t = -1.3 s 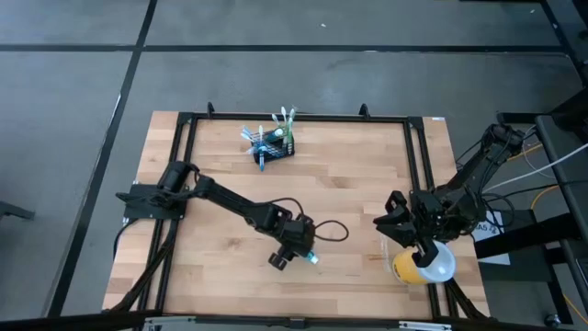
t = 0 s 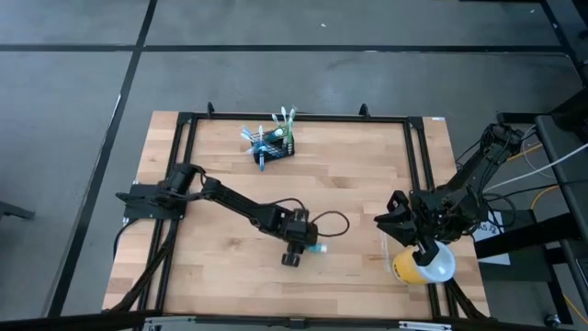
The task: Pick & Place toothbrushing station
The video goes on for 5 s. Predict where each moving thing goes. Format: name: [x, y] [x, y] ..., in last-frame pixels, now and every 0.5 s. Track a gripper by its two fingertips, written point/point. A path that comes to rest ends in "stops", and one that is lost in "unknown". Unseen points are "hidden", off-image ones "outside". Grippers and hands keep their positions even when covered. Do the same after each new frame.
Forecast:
teal toothpaste tube with white cap: [313, 247] [298, 202] [283, 157] [276, 139] stops
robot's left gripper: [308, 240]/[306, 249] [281, 171]/[285, 179] [260, 138]/[264, 145] [256, 137]/[259, 144] [258, 132]/[262, 141] [258, 133]/[262, 142] [260, 130]/[264, 141] [249, 112]/[255, 123] [227, 118]/[233, 128] [235, 116]/[240, 127] [232, 125]/[237, 134]
robot's right gripper: [377, 225]/[375, 220] [378, 225]/[376, 219] [380, 224]/[377, 218] [380, 222]/[377, 216] [380, 221]/[377, 215] [380, 220]/[377, 214] [380, 220]/[377, 214] [383, 220]/[380, 214] [387, 213]/[385, 206] [393, 203]/[391, 196] [381, 208]/[380, 202]

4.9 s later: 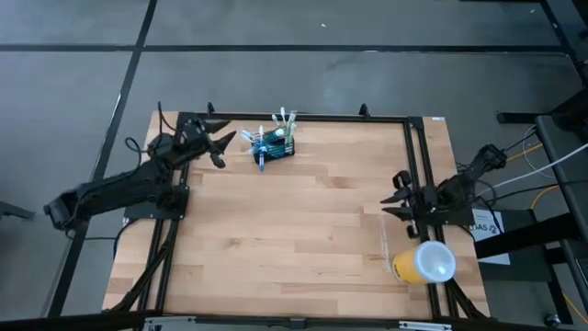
robot's left gripper: [232, 121]/[237, 130] [234, 136]/[238, 146] [231, 147]/[237, 152] [232, 157]/[236, 163] [231, 163]/[231, 172] stops
robot's right gripper: [384, 208]/[382, 202] [380, 218]/[378, 213] [382, 222]/[379, 217] [382, 221]/[379, 218] [373, 198]/[371, 195] [371, 181]/[370, 179] stops

